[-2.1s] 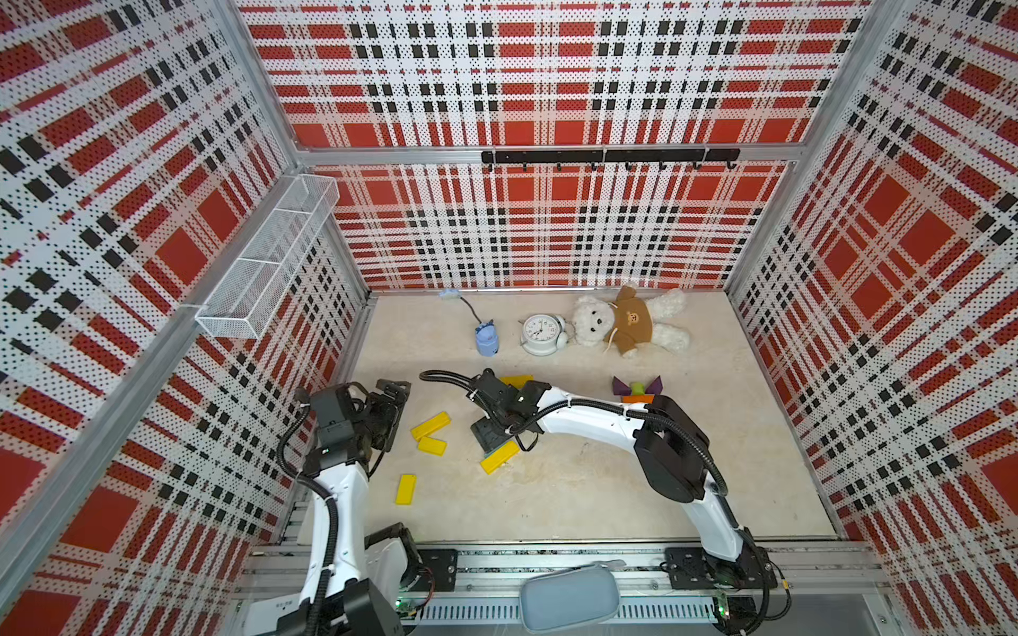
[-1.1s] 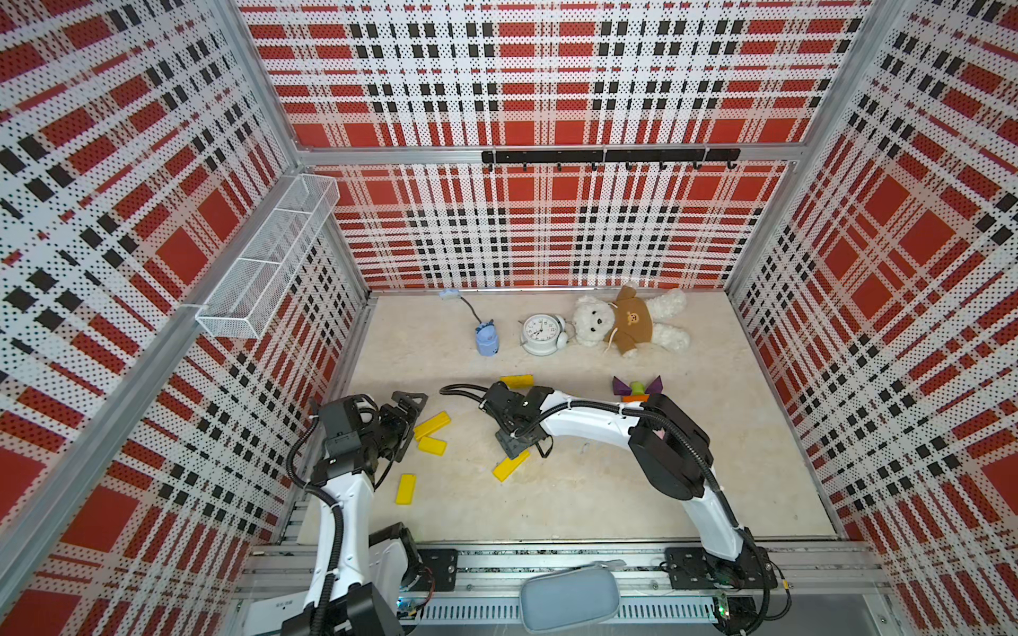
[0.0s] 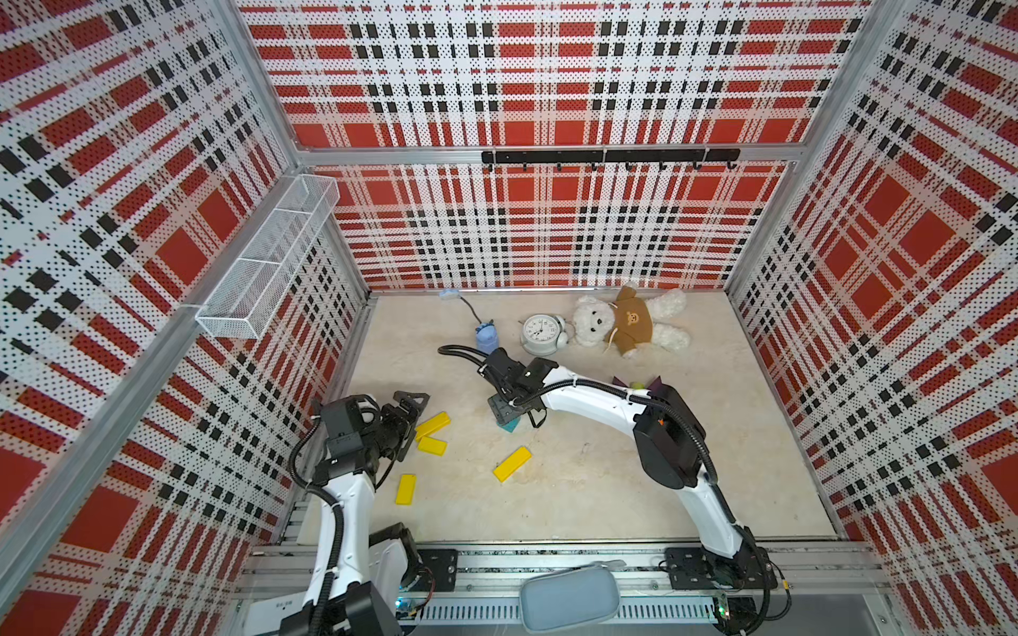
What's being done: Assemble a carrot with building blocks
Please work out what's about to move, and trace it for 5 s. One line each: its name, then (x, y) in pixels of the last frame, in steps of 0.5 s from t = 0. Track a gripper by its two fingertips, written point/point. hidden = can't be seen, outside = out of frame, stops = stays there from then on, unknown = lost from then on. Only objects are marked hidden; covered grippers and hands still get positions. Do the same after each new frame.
robot's left gripper: (415, 430)/(428, 396) (418, 429)/(431, 396) (420, 429)/(433, 396) (422, 429)/(436, 397) (422, 429)/(436, 397) (423, 429)/(437, 397) (425, 429)/(439, 397) (425, 430)/(440, 398) (426, 430)/(440, 398) (425, 429)/(440, 397) (440, 429)/(457, 400)
robot's right gripper: (500, 411)/(526, 396) (488, 409)/(513, 394) (492, 412)/(514, 398) (497, 421)/(520, 406) (492, 429)/(517, 413) (493, 431)/(516, 416) (494, 434)/(515, 421) (494, 435)/(515, 424) (499, 435)/(515, 426) (503, 422)/(519, 414) (564, 388)/(580, 385)

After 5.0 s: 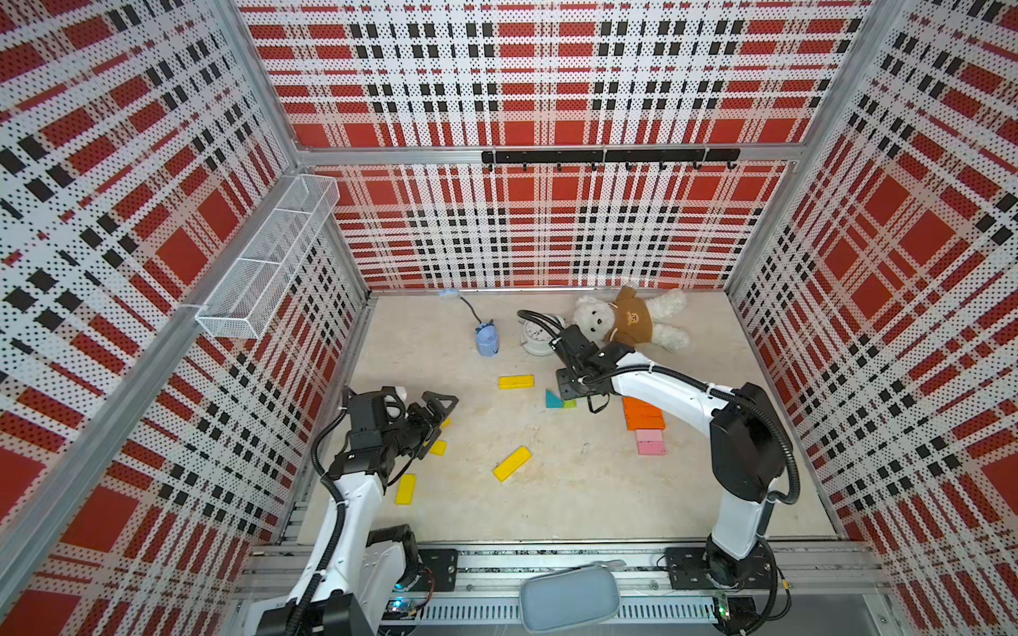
robot's left gripper: (440, 429)/(457, 400) (455, 429)/(475, 404) (454, 429)/(474, 403) (454, 429)/(474, 404) (454, 430)/(474, 404) (454, 430)/(474, 404) (454, 430)/(474, 404) (454, 430)/(474, 404) (416, 427)/(443, 395) (390, 451)/(414, 412) (404, 443)/(425, 406)
robot's right gripper: (563, 388)/(580, 385) (578, 396)/(594, 395) (578, 398)/(594, 397) (576, 403)/(594, 402) (576, 398)/(594, 397) (576, 394)/(597, 394) (571, 399)/(592, 399) (571, 399)/(592, 399) (539, 411)/(571, 398) (501, 463)/(534, 437) (497, 478)/(529, 452)

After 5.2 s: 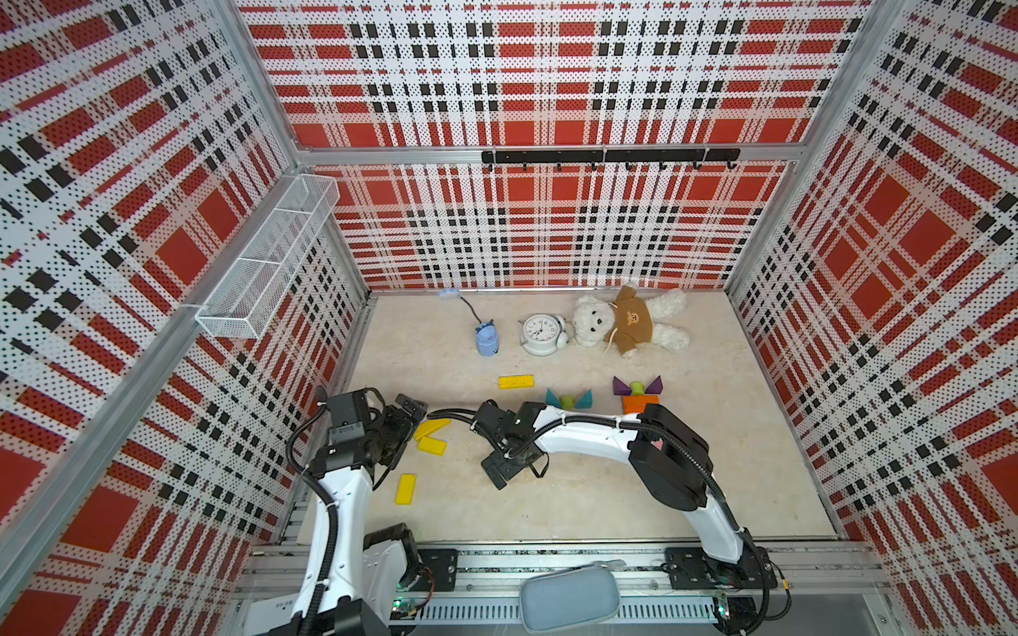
robot's left gripper: (405, 441)/(426, 405) (408, 439)/(428, 403) (412, 435)/(431, 400) (414, 435)/(433, 400) (416, 433)/(433, 399) (417, 433)/(434, 399) (417, 433)/(434, 399) (419, 433)/(436, 399) (425, 429)/(442, 397) (434, 426)/(451, 397) (434, 426)/(452, 397)
robot's right gripper: (496, 478)/(528, 453) (503, 470)/(534, 449) (550, 427)/(585, 421) (552, 421)/(586, 420) (549, 418)/(583, 417) (551, 415)/(585, 416) (549, 414)/(586, 415) (550, 409)/(587, 410) (520, 390)/(559, 384) (498, 381)/(534, 375) (497, 378)/(533, 373)

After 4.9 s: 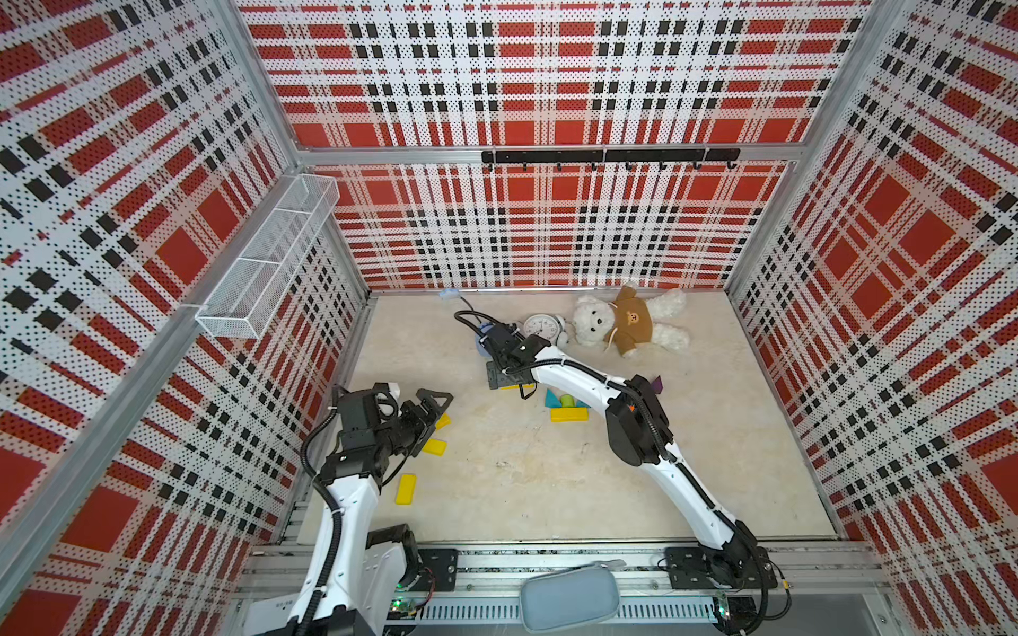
robot's left gripper: (434, 426)/(452, 397) (432, 425)/(449, 396) (431, 425)/(448, 395) (432, 424)/(448, 395) (438, 423)/(456, 396) (456, 423)/(475, 402) stops
robot's right gripper: (497, 377)/(532, 372) (497, 384)/(532, 379) (499, 384)/(531, 380) (509, 365)/(543, 362) (549, 390)/(586, 386) (569, 431)/(605, 430) (558, 436)/(593, 435) (552, 432)/(586, 431) stops

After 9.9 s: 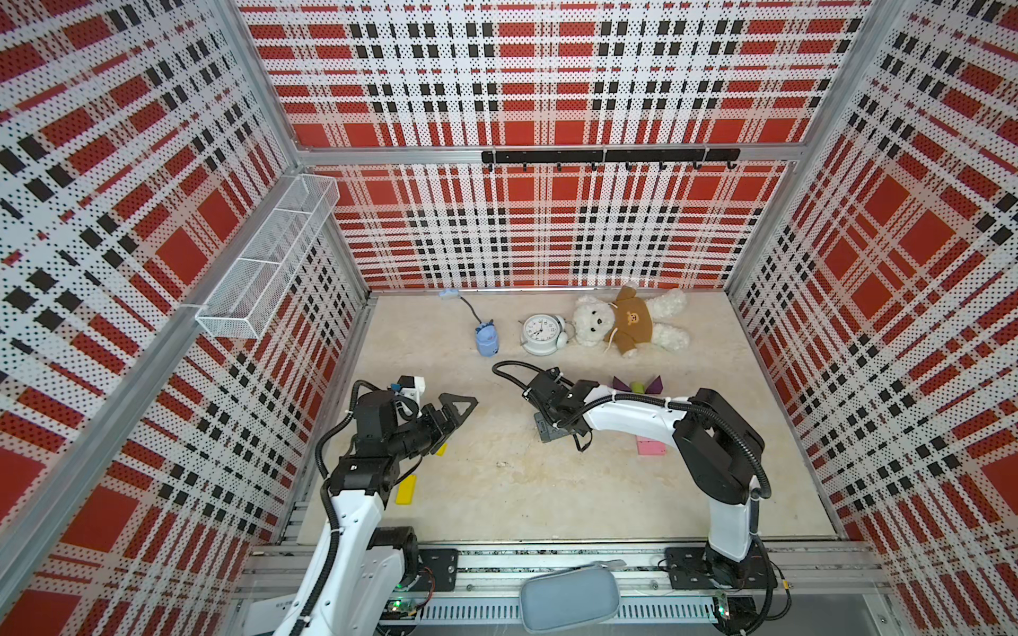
robot's left gripper: (457, 423)/(475, 401) (457, 423)/(475, 401) (457, 423)/(475, 401) (409, 420)/(438, 391) (402, 437)/(442, 417) (412, 433)/(451, 417) (413, 437)/(450, 418) (411, 434)/(446, 414) (413, 434)/(448, 415) (471, 407)/(510, 400) (555, 443)/(596, 444)
robot's right gripper: (548, 427)/(585, 415) (549, 430)/(585, 417) (549, 430)/(584, 416) (553, 400)/(593, 385) (581, 401)/(619, 390) (576, 405)/(613, 393) (576, 406)/(612, 394) (576, 406)/(612, 394) (576, 406)/(612, 394) (602, 397)/(641, 391) (625, 387)/(668, 388)

